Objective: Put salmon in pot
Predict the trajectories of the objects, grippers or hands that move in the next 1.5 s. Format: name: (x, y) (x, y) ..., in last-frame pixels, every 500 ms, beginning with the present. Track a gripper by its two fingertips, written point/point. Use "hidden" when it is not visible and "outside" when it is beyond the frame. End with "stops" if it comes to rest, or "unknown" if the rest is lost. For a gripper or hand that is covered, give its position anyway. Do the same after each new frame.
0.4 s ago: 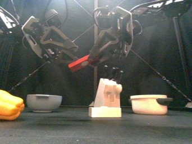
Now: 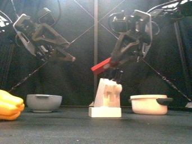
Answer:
red salmon block: (104, 65) (140, 74) (146, 87) hidden
left gripper: (69, 44)/(75, 59) (66, 43)/(72, 58) stops
right gripper: (112, 60)/(115, 66) (145, 70)/(147, 75) (148, 83)/(153, 87) (148, 87)/(156, 93)

